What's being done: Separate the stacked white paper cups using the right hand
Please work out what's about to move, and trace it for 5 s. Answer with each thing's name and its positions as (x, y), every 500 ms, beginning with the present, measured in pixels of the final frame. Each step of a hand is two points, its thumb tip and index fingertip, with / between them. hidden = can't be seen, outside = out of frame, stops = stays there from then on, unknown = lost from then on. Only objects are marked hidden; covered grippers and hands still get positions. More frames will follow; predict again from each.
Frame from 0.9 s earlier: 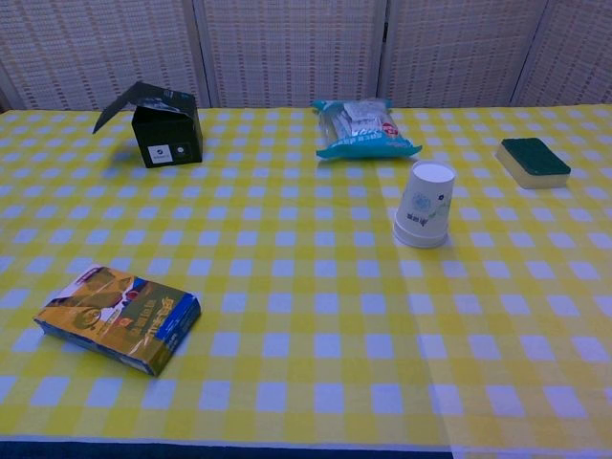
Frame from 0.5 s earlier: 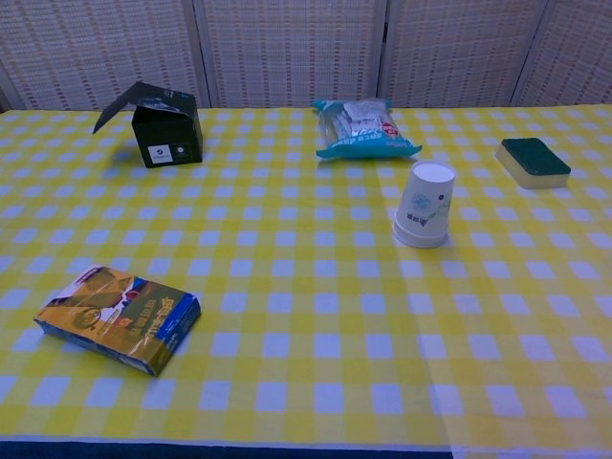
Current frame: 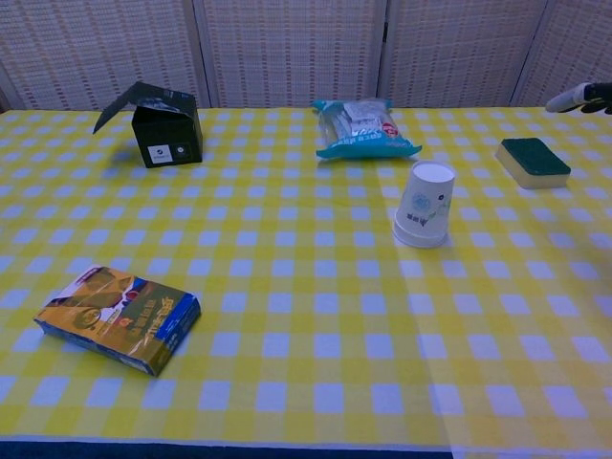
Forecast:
white paper cup with blue flower print: (425, 201) (425, 201) (425, 200) (425, 198) (425, 179) (413, 140) (372, 156) (353, 196) (352, 207) stops
right robot hand: (610, 174)/(547, 108) (492, 178)/(442, 119) (458, 188)/(422, 148) (440, 190)/(413, 162) (441, 170)/(416, 144) (431, 129)/(406, 100) (386, 145)/(364, 117) (361, 187)/(343, 161) (365, 198)/(338, 162) (418, 175)/(378, 91) (584, 184)/(535, 48)

